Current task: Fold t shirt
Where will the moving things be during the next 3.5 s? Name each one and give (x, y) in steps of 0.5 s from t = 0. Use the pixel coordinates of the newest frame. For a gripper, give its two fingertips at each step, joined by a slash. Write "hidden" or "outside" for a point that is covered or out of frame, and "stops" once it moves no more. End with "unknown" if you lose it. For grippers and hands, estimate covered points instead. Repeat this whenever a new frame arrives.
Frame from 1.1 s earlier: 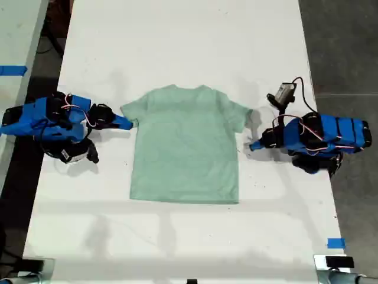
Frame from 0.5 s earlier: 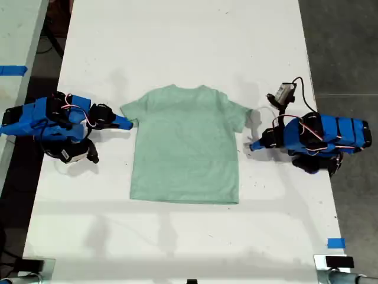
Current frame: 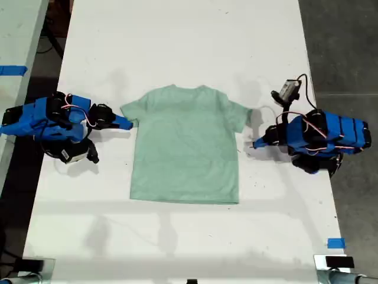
robot's right gripper: (258, 145)/(258, 145) (261, 123)/(256, 123) (253, 111)/(236, 111) (247, 120)/(233, 119) (242, 123)/(239, 123) (233, 109)/(231, 109) (209, 115)/(207, 115) (202, 120)/(188, 124)

